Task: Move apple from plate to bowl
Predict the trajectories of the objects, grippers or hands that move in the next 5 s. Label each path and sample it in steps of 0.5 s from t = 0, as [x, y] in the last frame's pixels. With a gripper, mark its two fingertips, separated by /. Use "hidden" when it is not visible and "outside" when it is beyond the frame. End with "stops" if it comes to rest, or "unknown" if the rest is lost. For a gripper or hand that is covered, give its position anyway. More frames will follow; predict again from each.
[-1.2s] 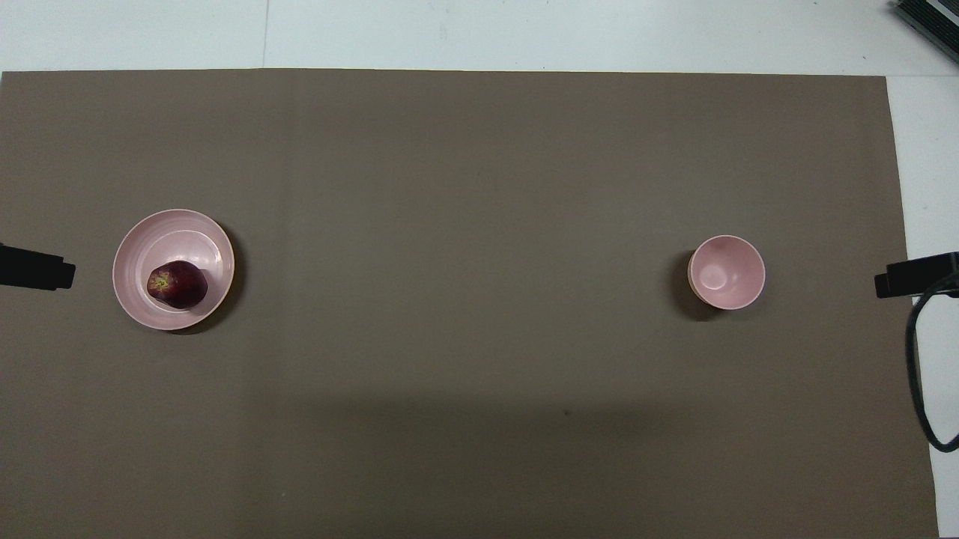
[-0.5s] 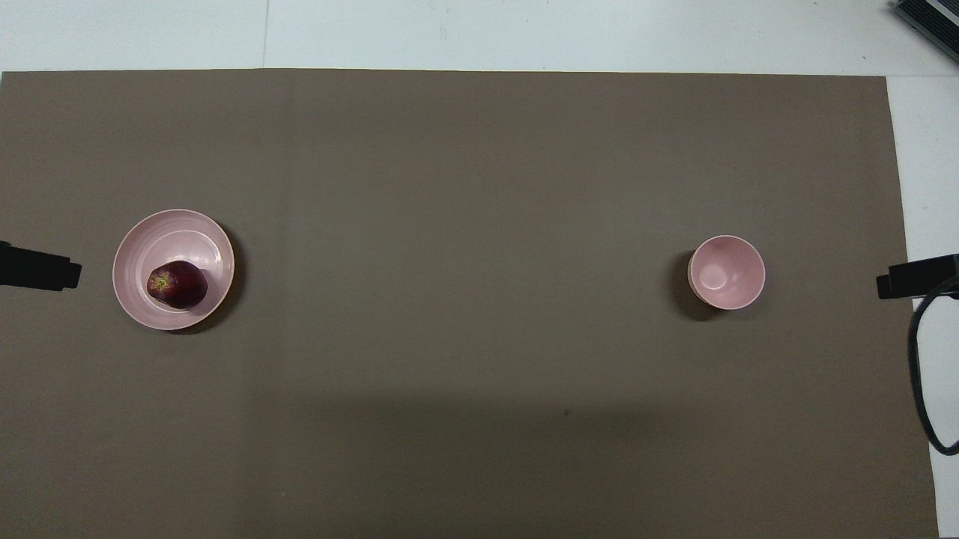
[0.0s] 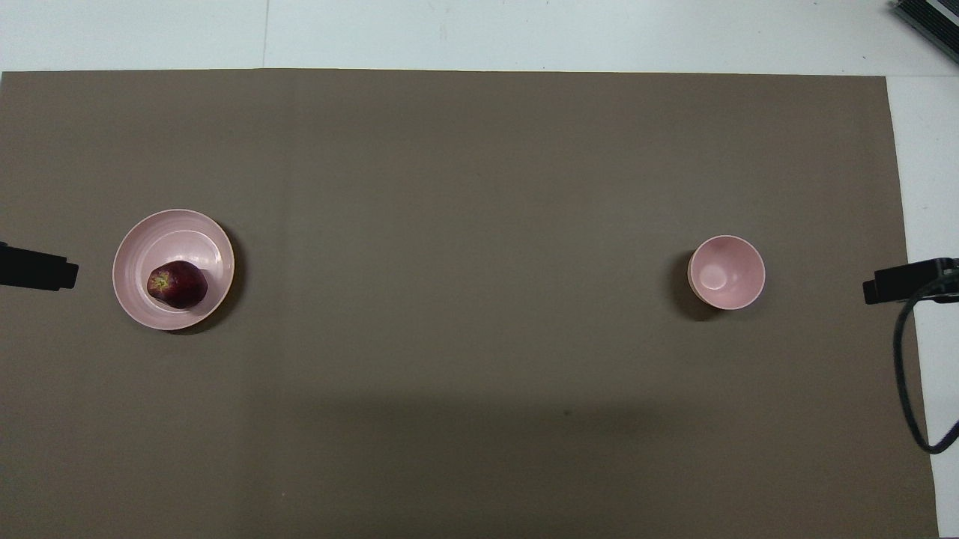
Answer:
dark red apple: [177, 284] [177, 284] [177, 284] [177, 284] [177, 284] [178, 284] [178, 281] [202, 273] [276, 260] [380, 252] [440, 253]
robot's left gripper: [64, 270]/outside [63, 268]/outside [105, 254]/[19, 242] [132, 257]/[63, 242] [161, 266]/[103, 256] [196, 284]/[144, 277] [188, 275]/[147, 269] [195, 272]/[156, 268] [315, 252]/[279, 255] [407, 245]/[372, 251] [465, 253]/[428, 258]
robot's right gripper: [958, 291]/[870, 293] [942, 290]/[855, 293] [859, 285]/[781, 281] [739, 276]/[677, 262] [621, 283]/[571, 253] [581, 300]/[539, 259] [563, 309]/[524, 266] [525, 297]/[499, 241] [460, 301]/[454, 233] [452, 293]/[454, 225] [446, 287]/[447, 219]

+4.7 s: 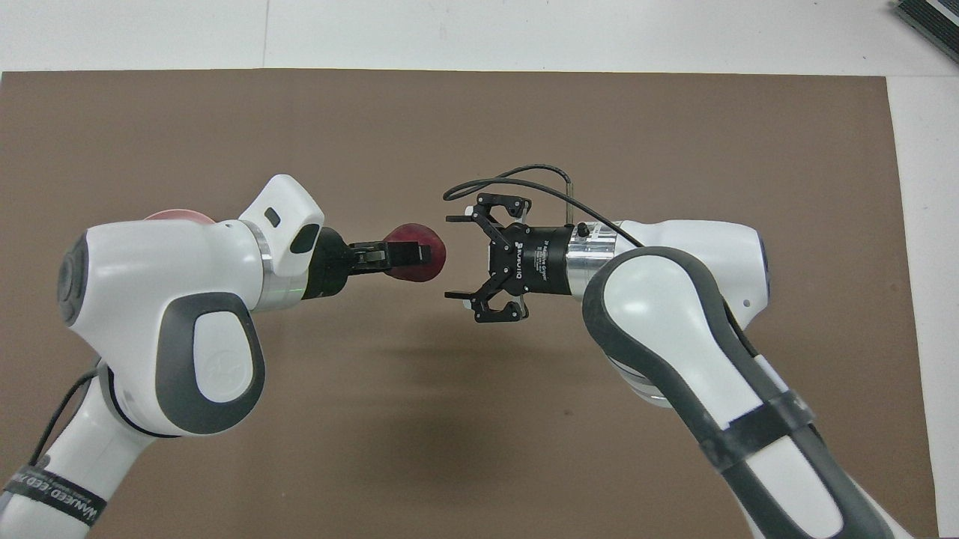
dark red apple: [414, 253] [451, 253] [457, 254] [462, 254] [533, 276] [667, 287] [737, 287] [748, 283] [741, 279] [721, 271] [722, 273]
robot's left gripper: [431, 251]/[395, 256] [467, 250]/[430, 257] [469, 250]/[432, 257] [462, 237]/[411, 245] [394, 245]/[340, 245] [307, 226]/[242, 209] [208, 220]/[129, 204] [116, 253]/[26, 244] [90, 263]/outside stops
robot's right gripper: [449, 290]/[451, 222] [447, 289]/[447, 222] [449, 280]/[447, 225] [474, 283]/[467, 232] [535, 294]/[511, 256] [686, 290]/[646, 274] [771, 285]/[728, 277] [760, 281]/[721, 274] [763, 277]/[716, 268] [783, 255]/[727, 245] [896, 260]/[819, 253]

